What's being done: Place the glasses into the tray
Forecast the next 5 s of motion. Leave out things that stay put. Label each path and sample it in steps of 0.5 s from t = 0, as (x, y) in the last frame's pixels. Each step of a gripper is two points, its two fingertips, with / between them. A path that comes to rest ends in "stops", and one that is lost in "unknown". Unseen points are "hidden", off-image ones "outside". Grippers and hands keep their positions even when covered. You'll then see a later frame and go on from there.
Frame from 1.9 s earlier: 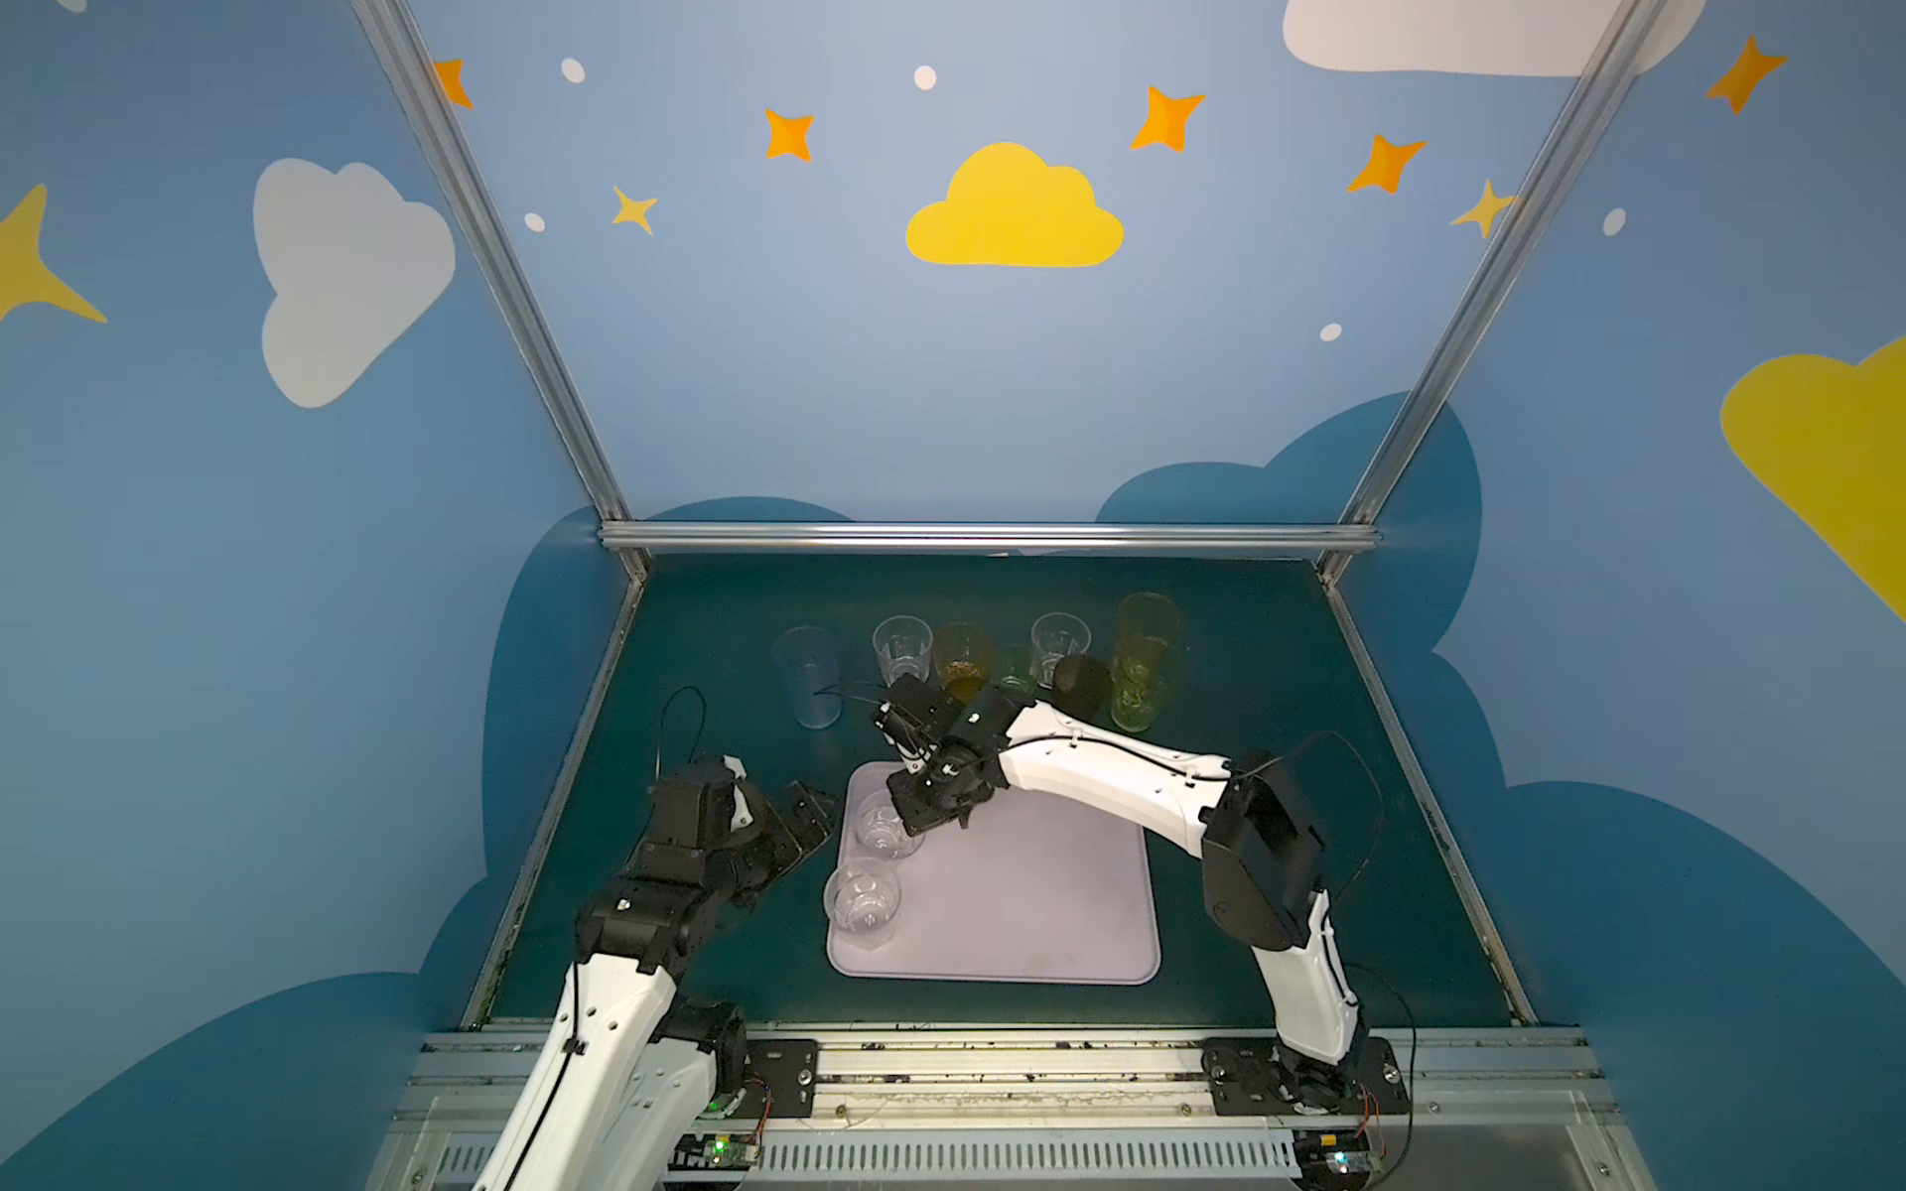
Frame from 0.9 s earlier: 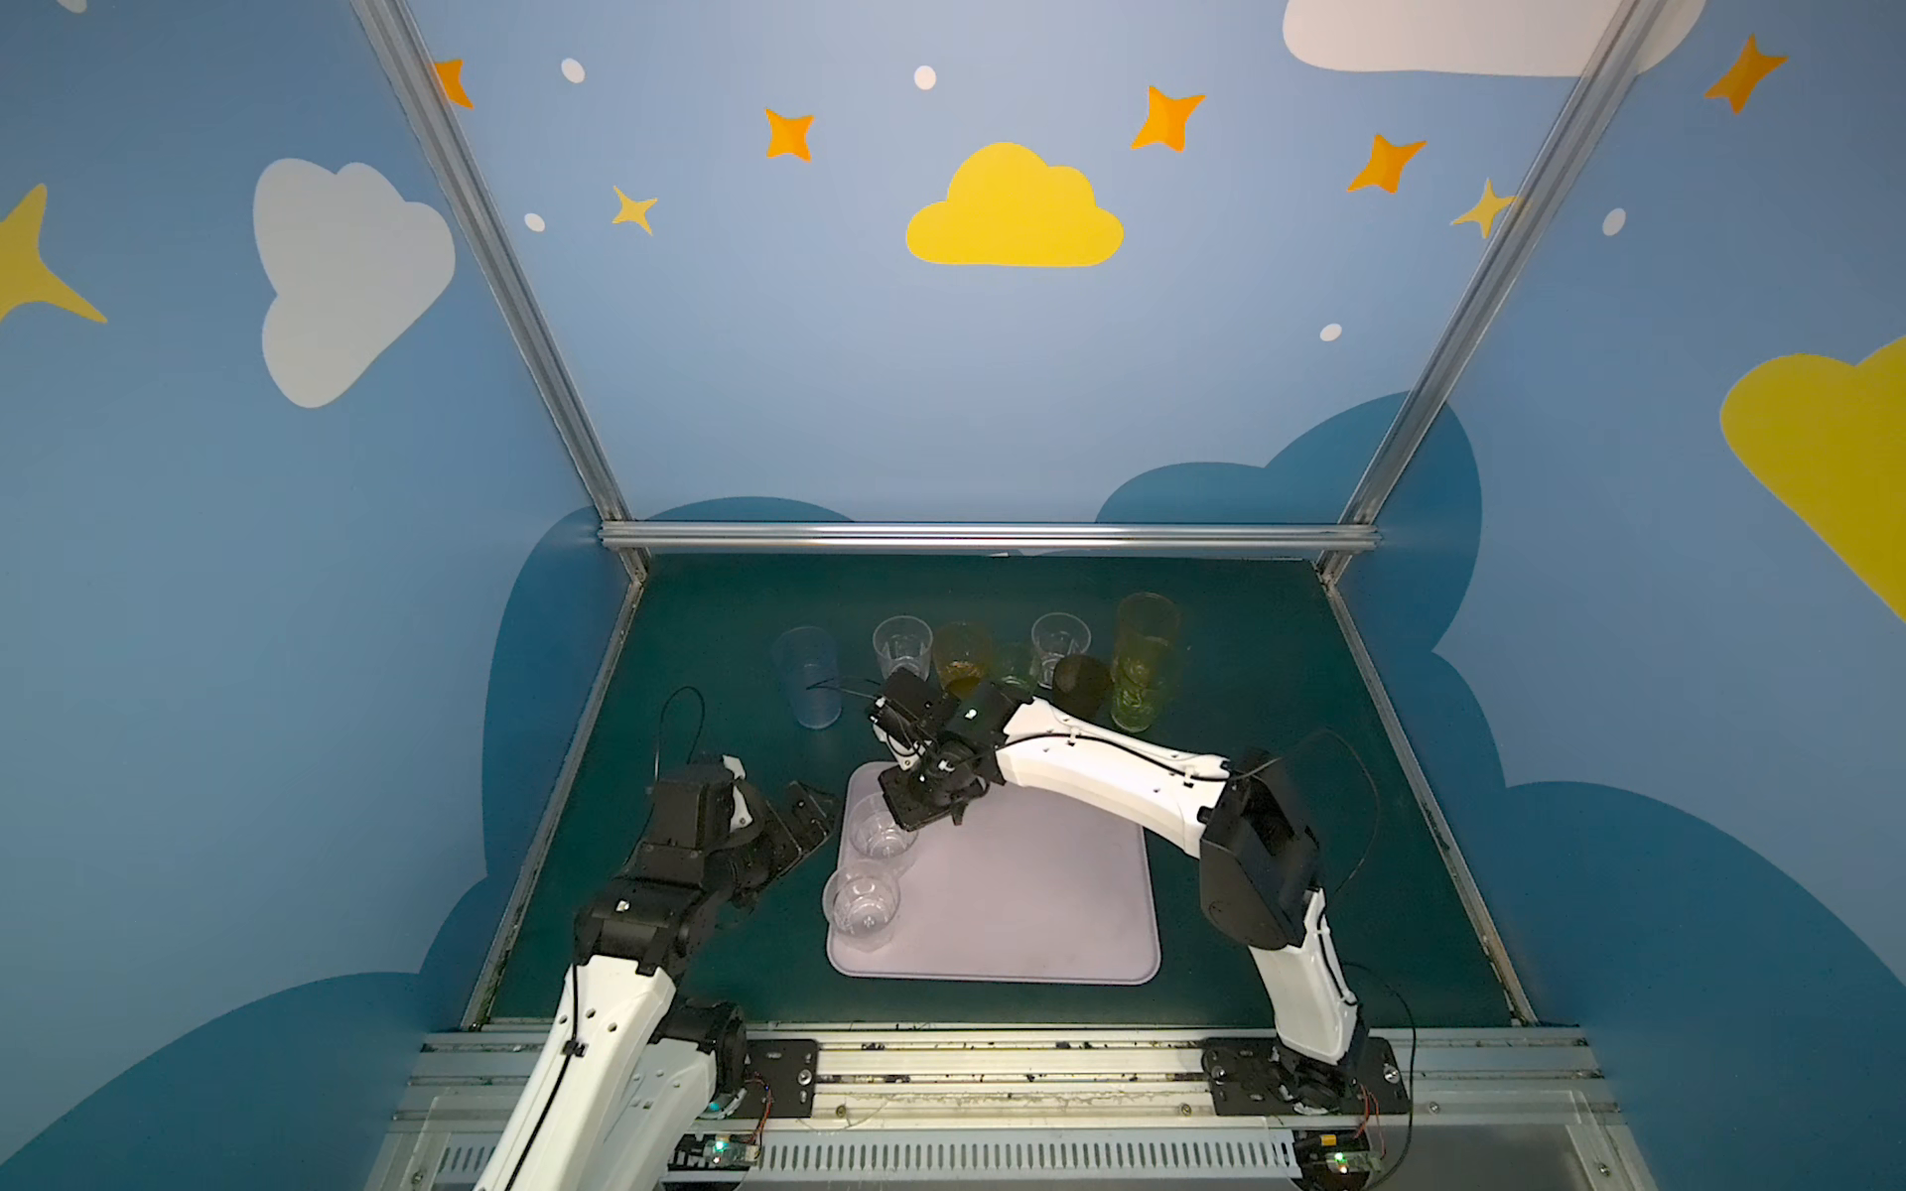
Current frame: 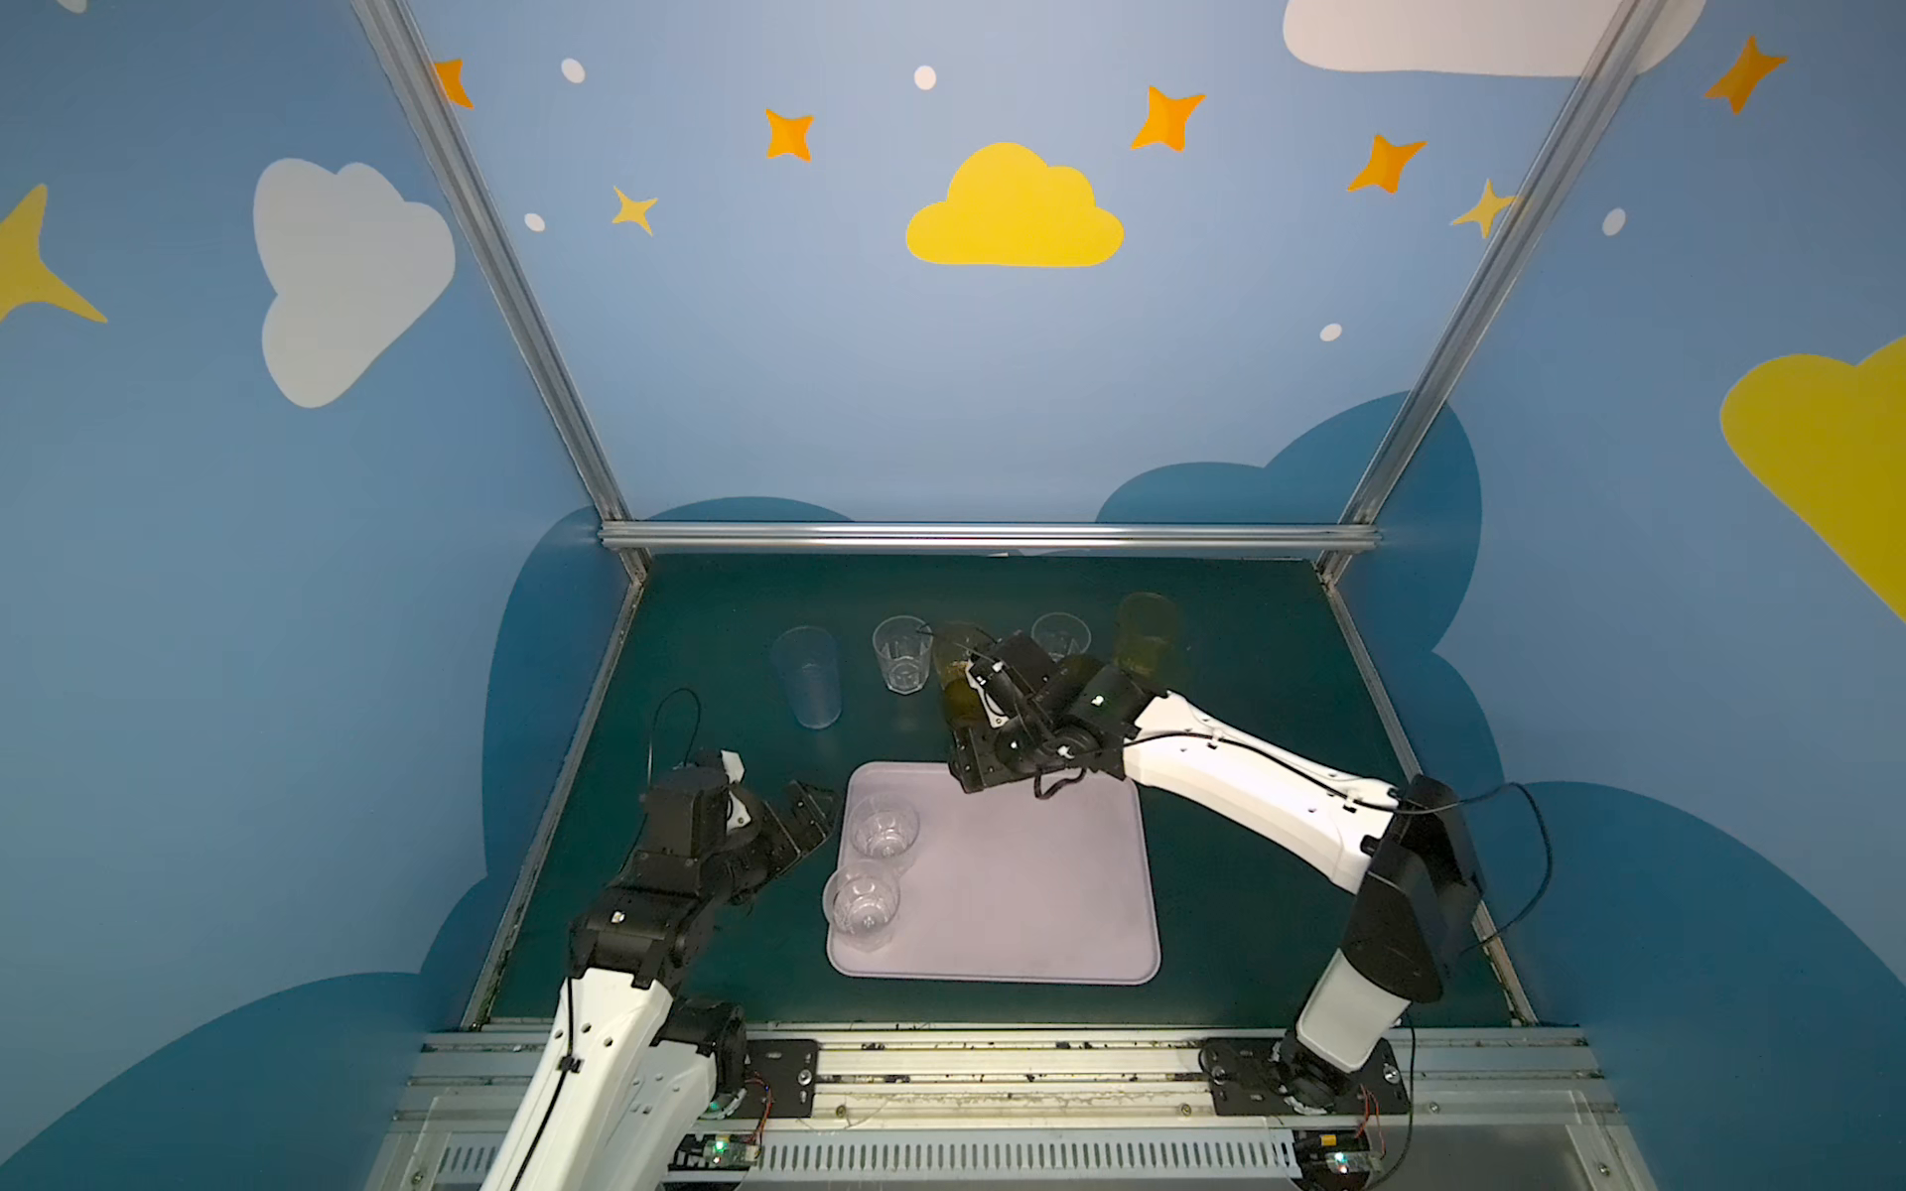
left gripper: (831, 810)/(801, 783) (869, 791)/(842, 762) (917, 769)/(895, 737) (961, 740)/(949, 705) (978, 725)/(971, 692) (975, 724)/(971, 693) (962, 724)/(965, 691) stops
right gripper: (965, 789)/(953, 744) (1020, 800)/(998, 761) (1075, 818)/(1048, 777) (1112, 822)/(1082, 778) (1129, 826)/(1096, 780) stops

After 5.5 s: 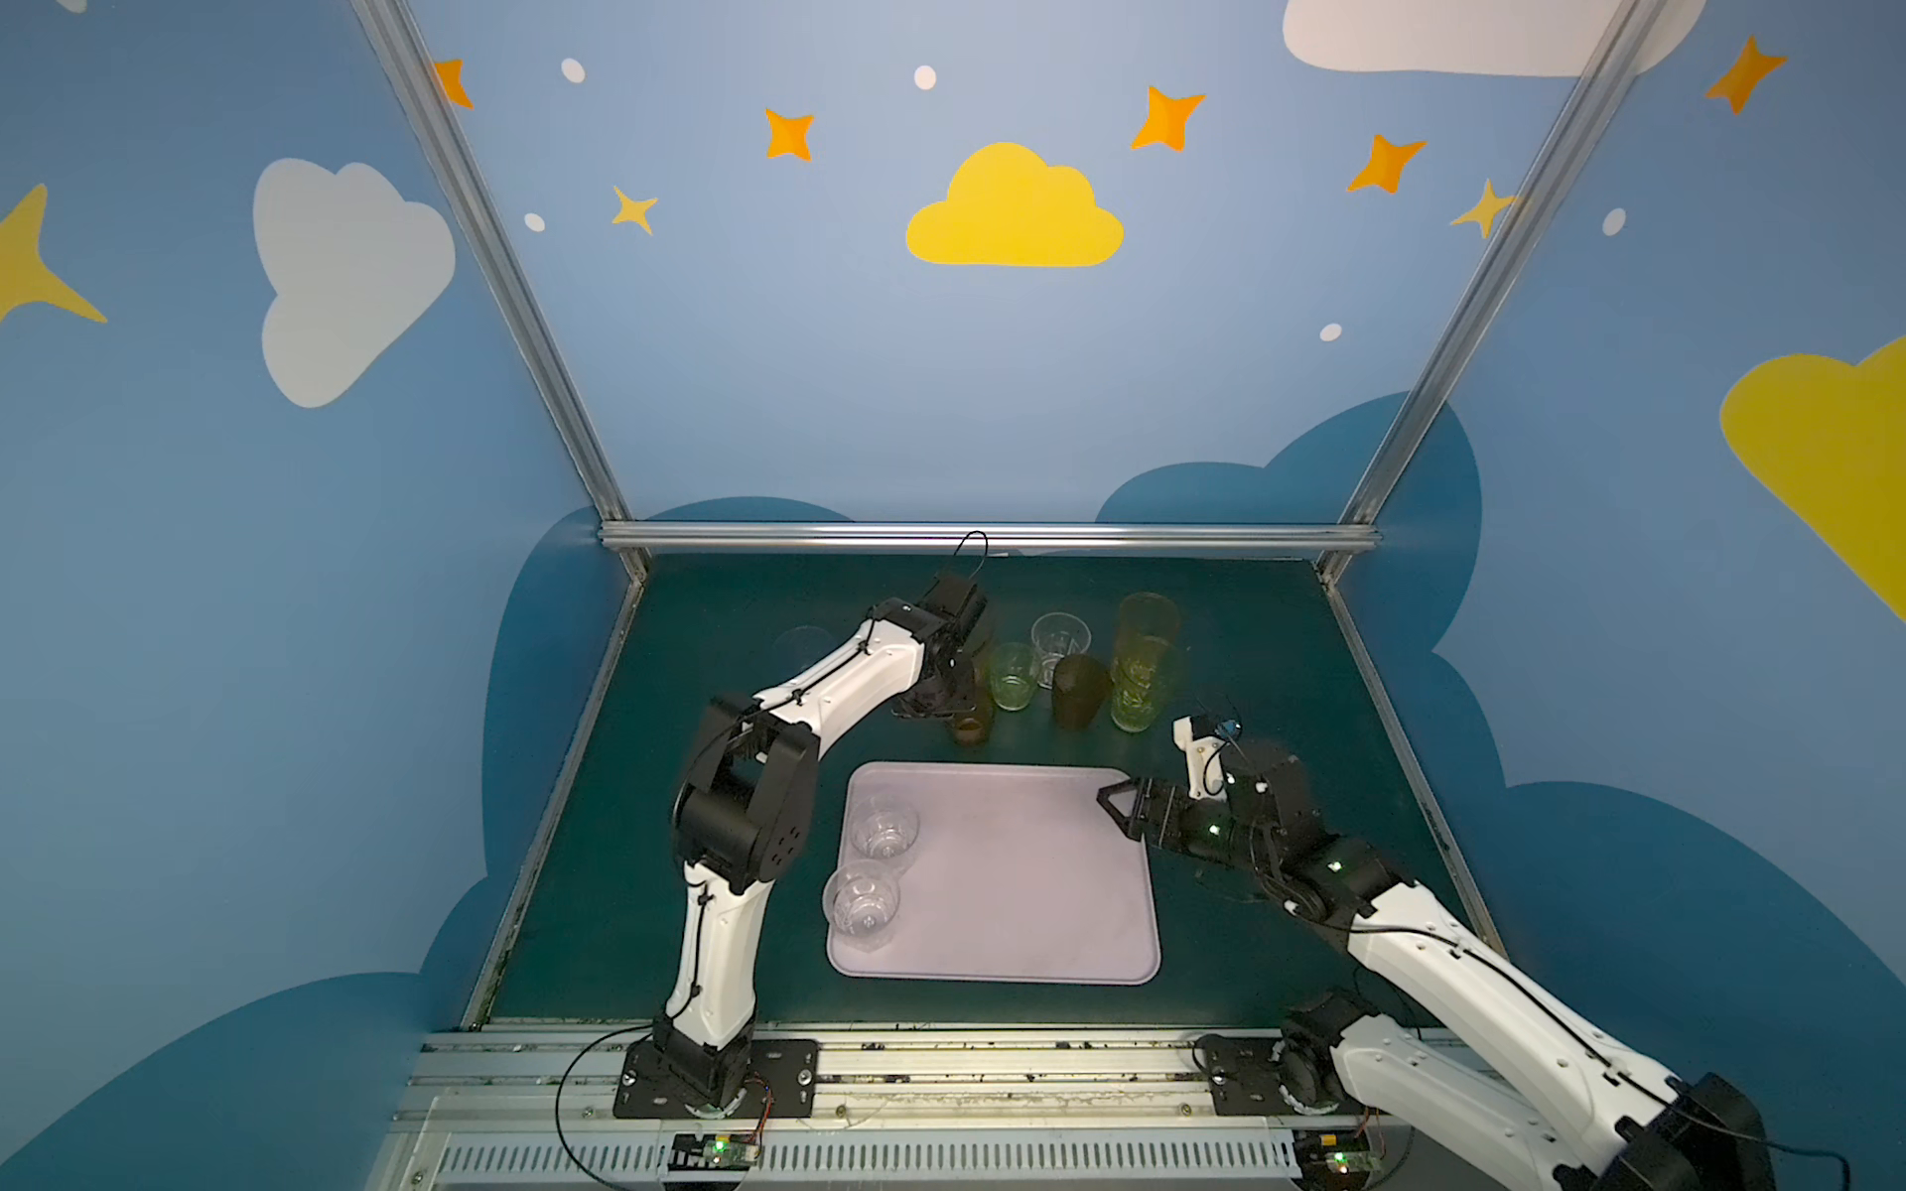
amber glass: (968, 709) (976, 711) (964, 725) (952, 742) (947, 762) (952, 788) (951, 818) (951, 848) (953, 875) (952, 898) (948, 907)
left gripper: (956, 712)/(965, 697) (962, 714)/(971, 702) (952, 733)/(961, 718) (935, 751)/(944, 736) (927, 774)/(936, 759) (931, 803)/(940, 788) (931, 835)/(941, 820) (930, 866)/(942, 851) (935, 893)/(947, 878) (934, 916)/(946, 901) (930, 923)/(942, 908)

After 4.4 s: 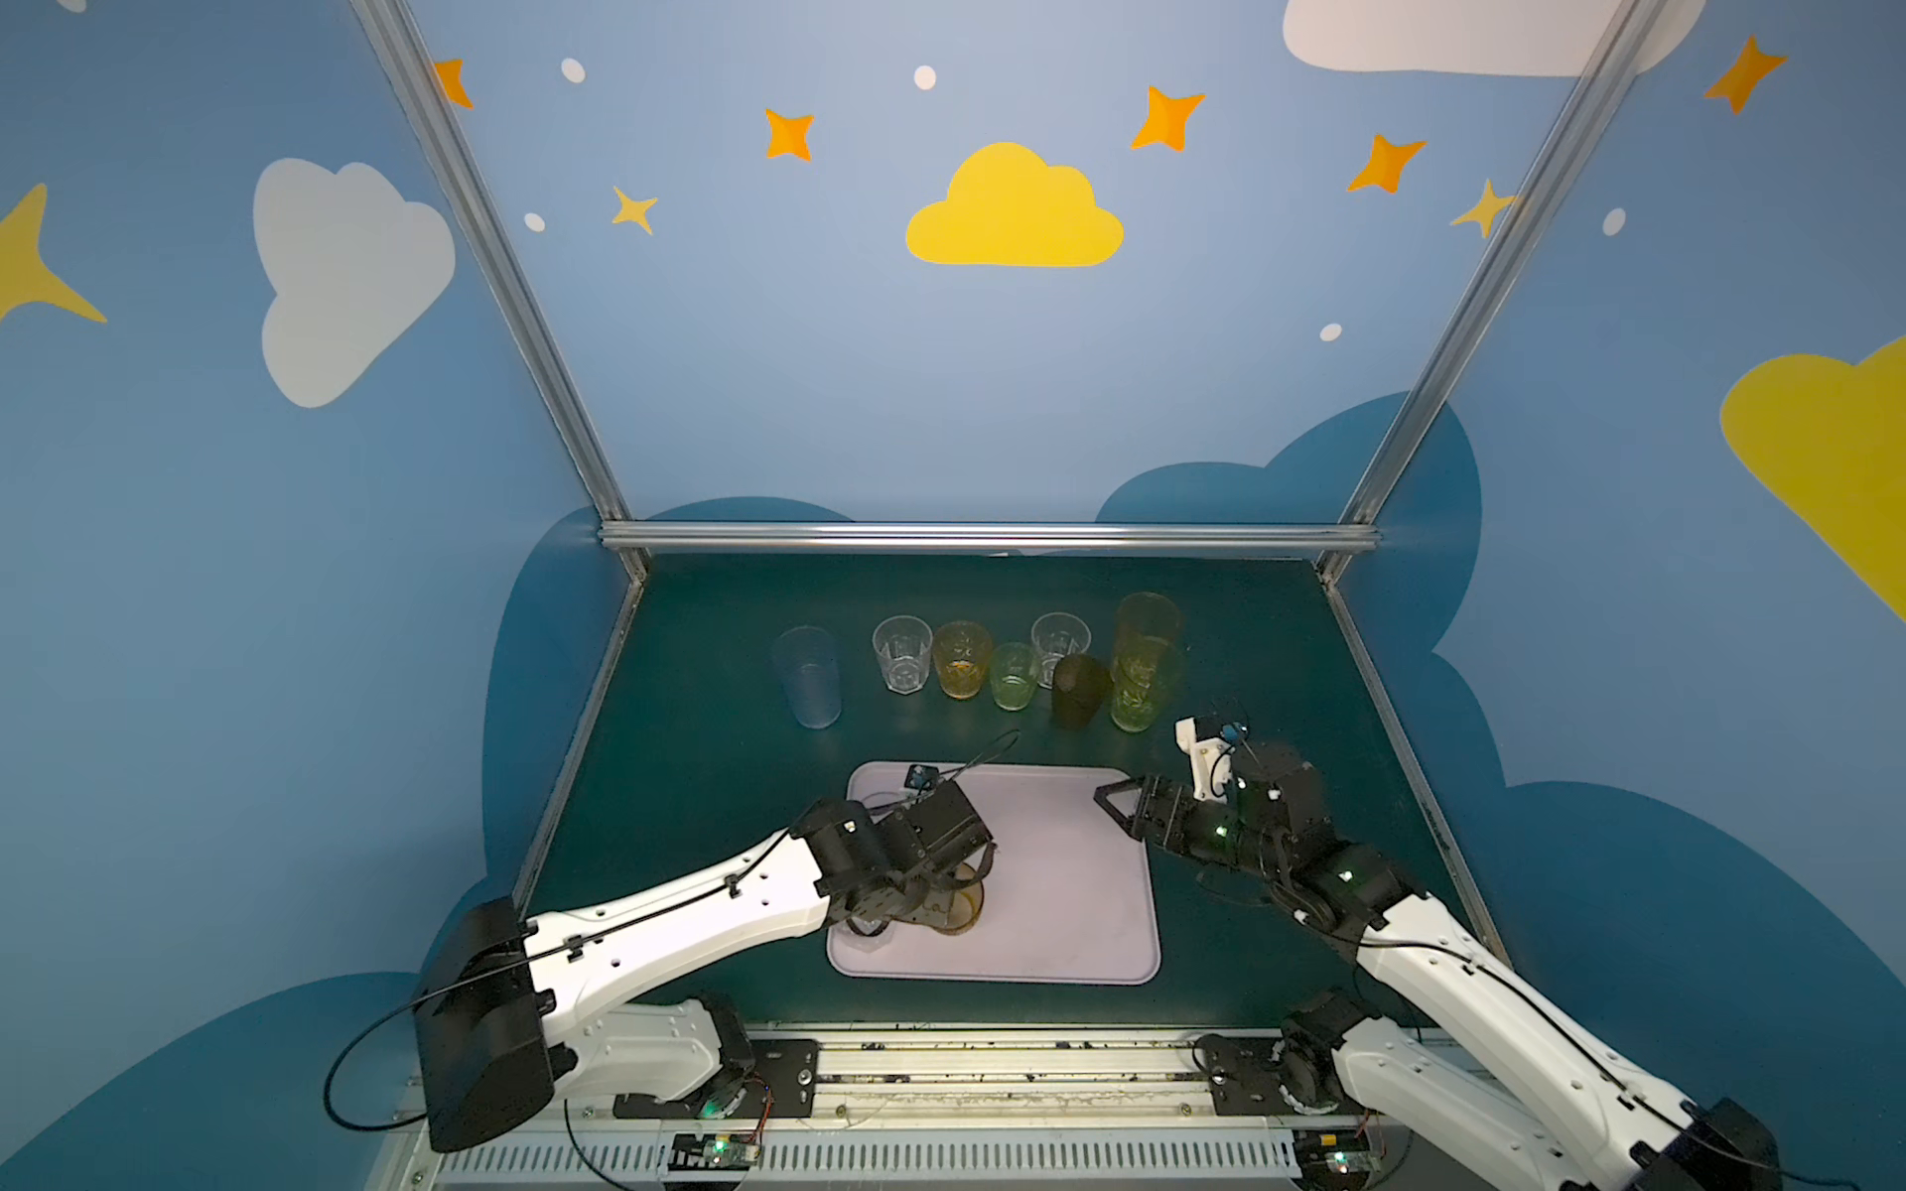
left gripper: (935, 914)/(947, 899) (931, 922)/(943, 907) (926, 929)/(938, 914) (922, 927)/(955, 906) (932, 923)/(961, 892) (914, 906)/(929, 844) (908, 890)/(918, 820) (910, 850)/(916, 784) (902, 819)/(904, 756) stops
right gripper: (1129, 837)/(1093, 792) (1129, 838)/(1091, 794) (1129, 840)/(1090, 795) (1129, 838)/(1090, 793) (1129, 837)/(1090, 792) (1141, 832)/(1107, 785) (1148, 831)/(1115, 783) (1151, 818)/(1120, 771) (1128, 772)/(1103, 732) (1086, 729)/(1072, 692) (1058, 711)/(1053, 673)

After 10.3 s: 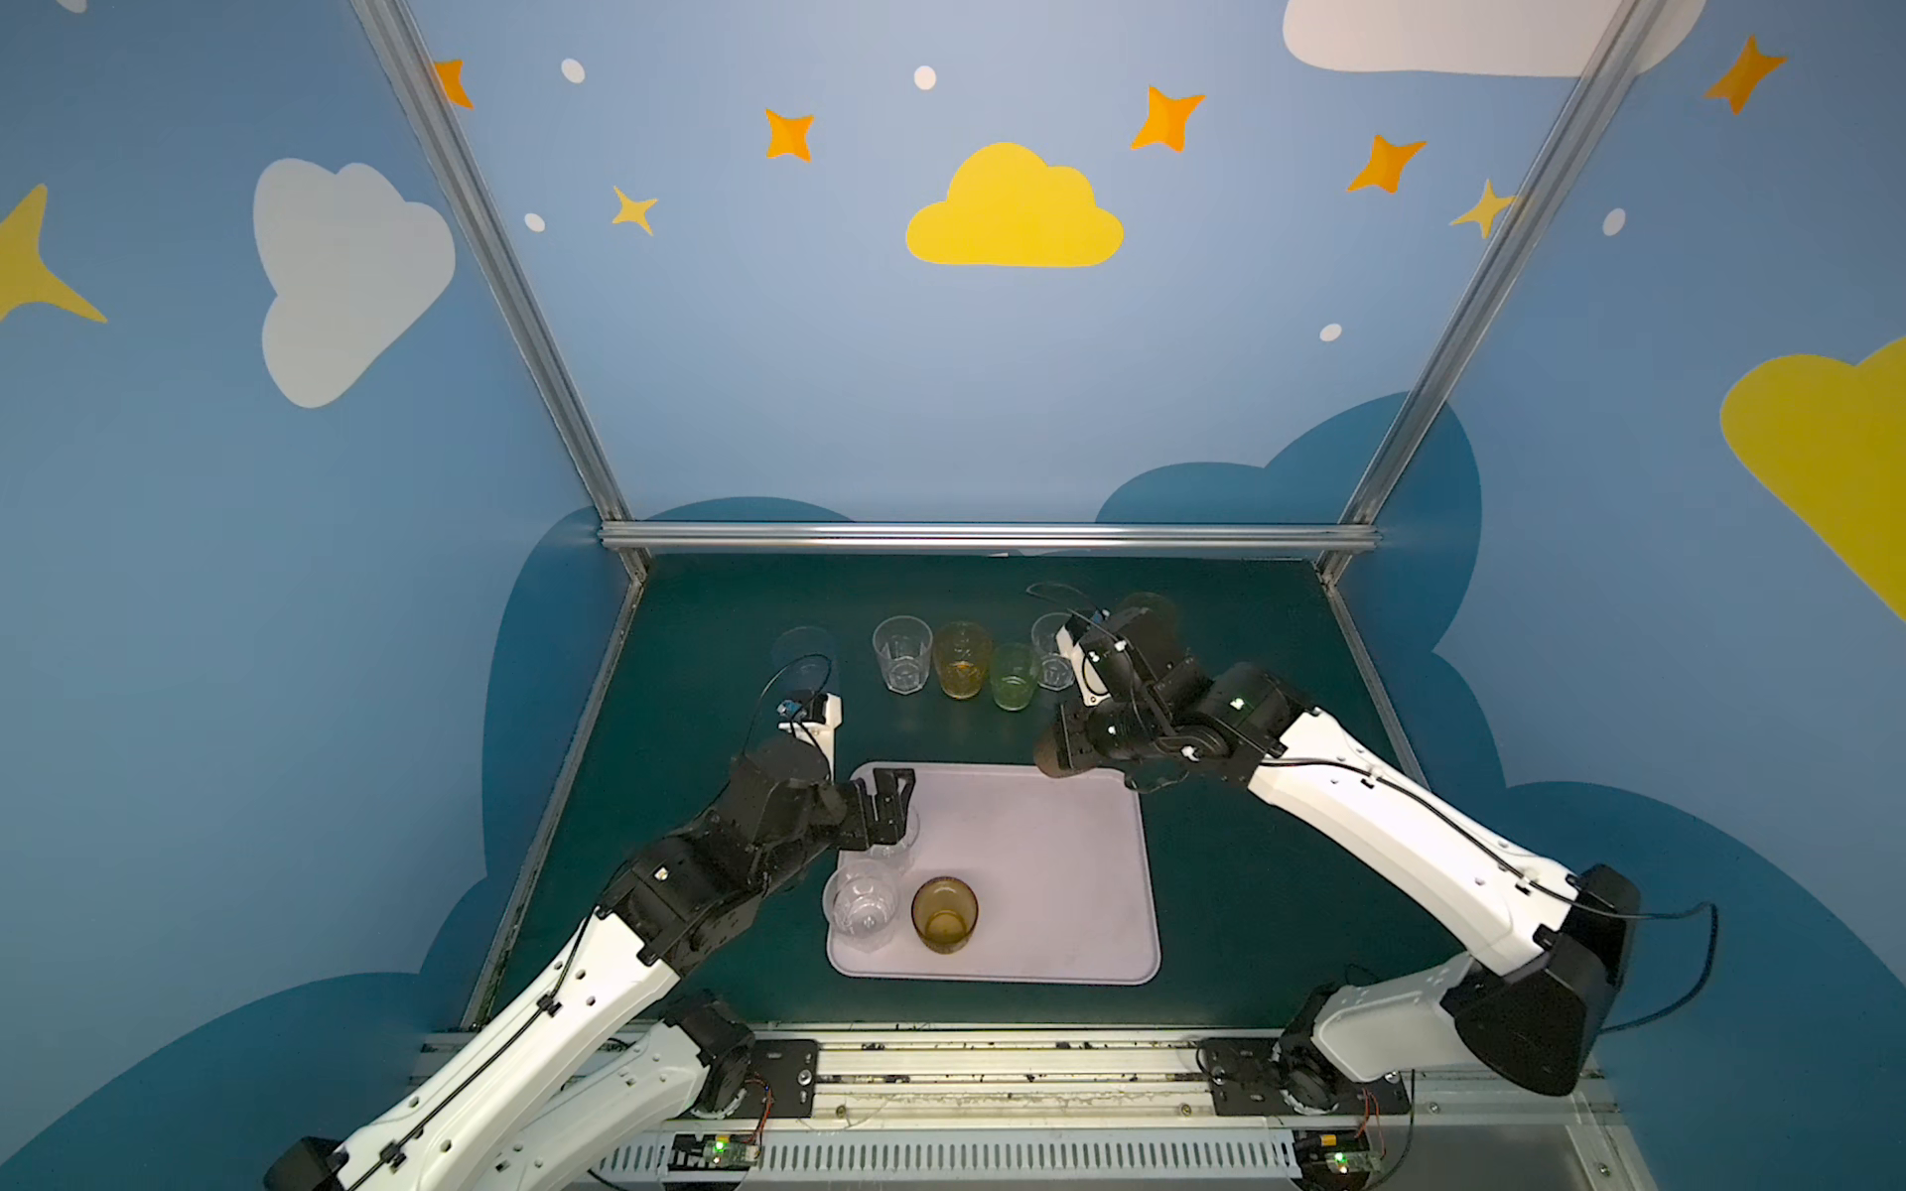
amber glass: (1063, 741) (1037, 772) (1001, 794) (979, 806) (964, 815) (956, 826) stops
right gripper: (1060, 762)/(1057, 738) (1032, 792)/(1029, 768) (992, 811)/(989, 787) (965, 819)/(965, 795) (946, 824)/(946, 800) (938, 835)/(938, 811) (934, 850)/(934, 825) (932, 853)/(928, 820) (932, 845)/(924, 803) (932, 838)/(920, 786) (969, 830)/(950, 777)

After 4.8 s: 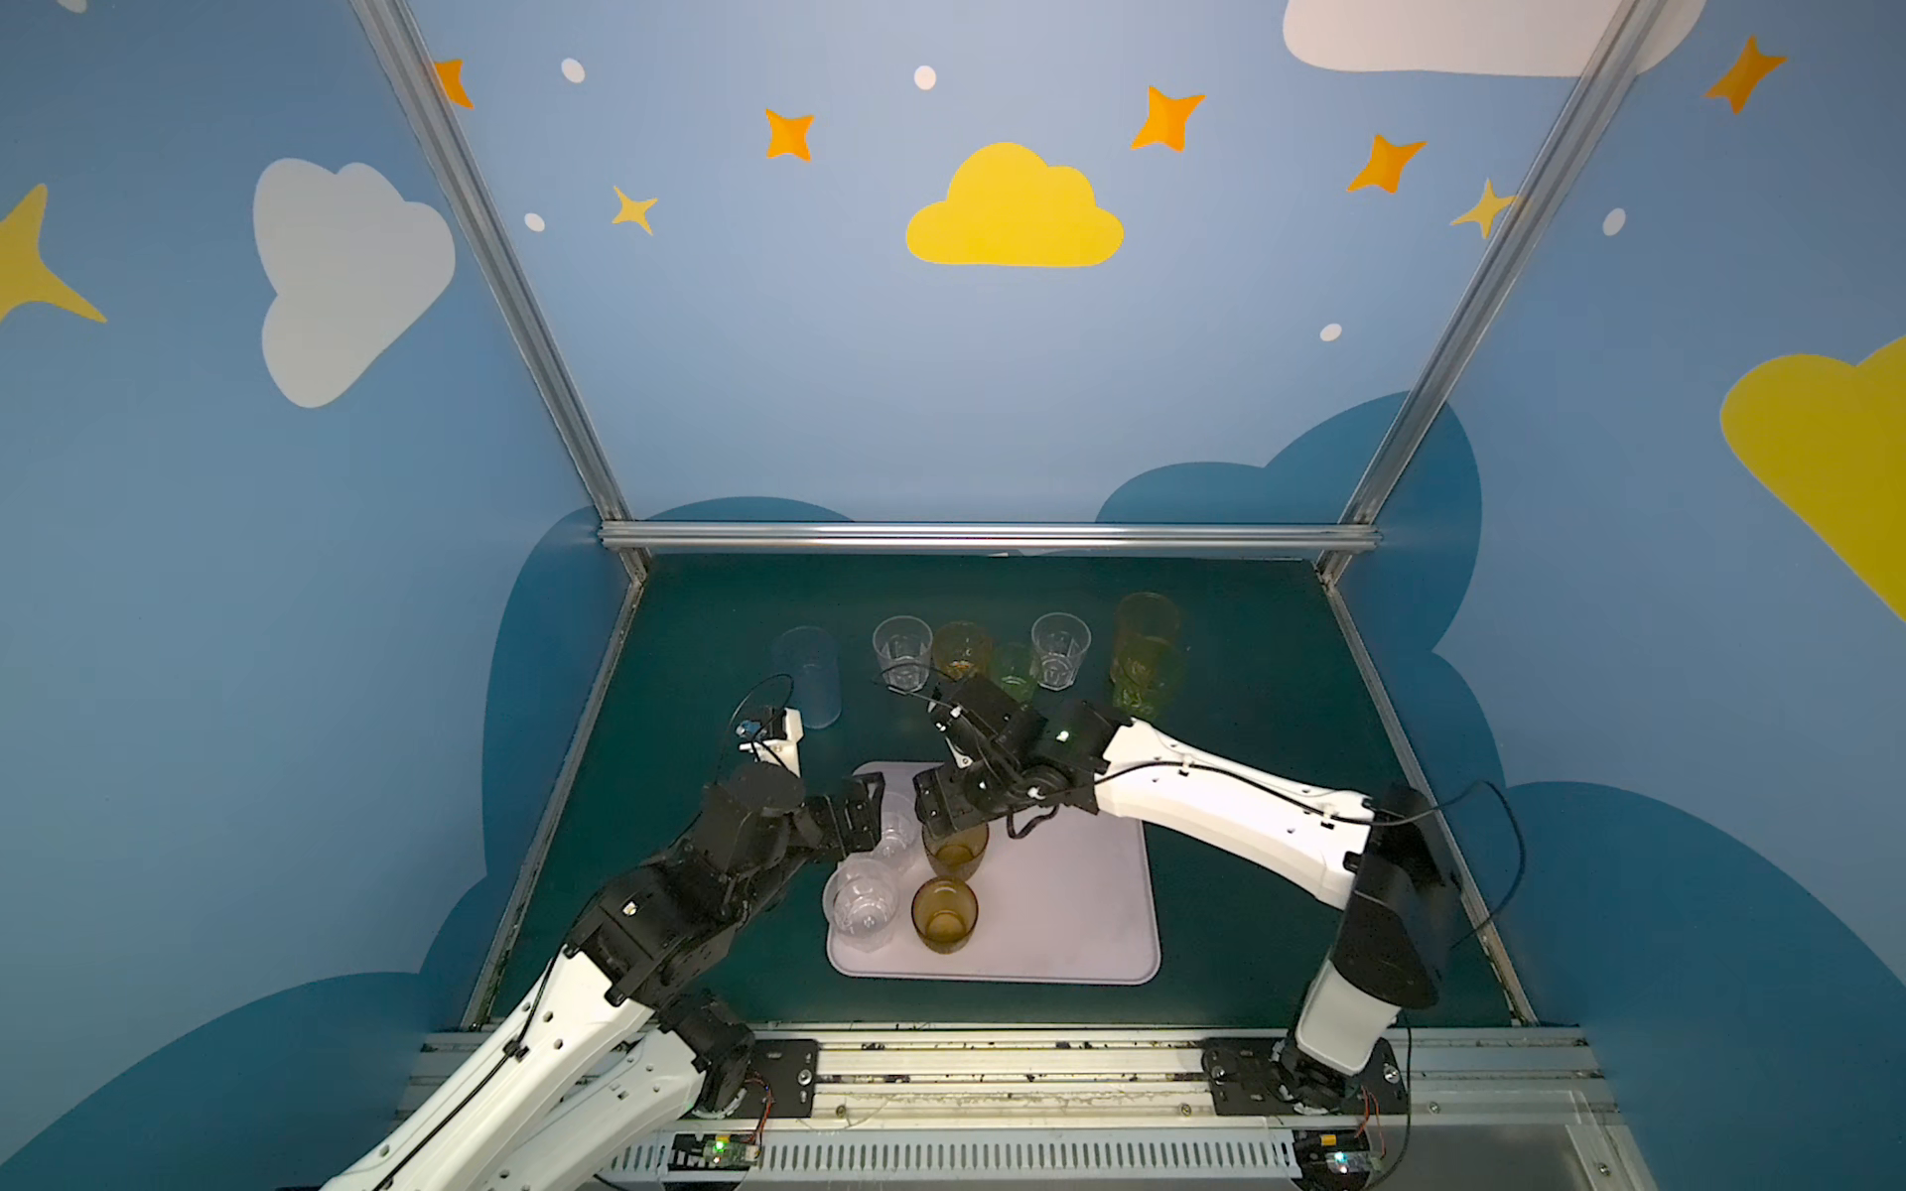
left gripper: (873, 846)/(878, 774) (928, 786)/(930, 727) (963, 721)/(957, 671) (939, 687)/(937, 644) (895, 672)/(908, 640) stops
right gripper: (932, 834)/(917, 777) (1011, 825)/(987, 777) (1064, 820)/(1039, 775) (1083, 819)/(1060, 774) (1088, 818)/(1065, 773) (1096, 812)/(1072, 770) stops

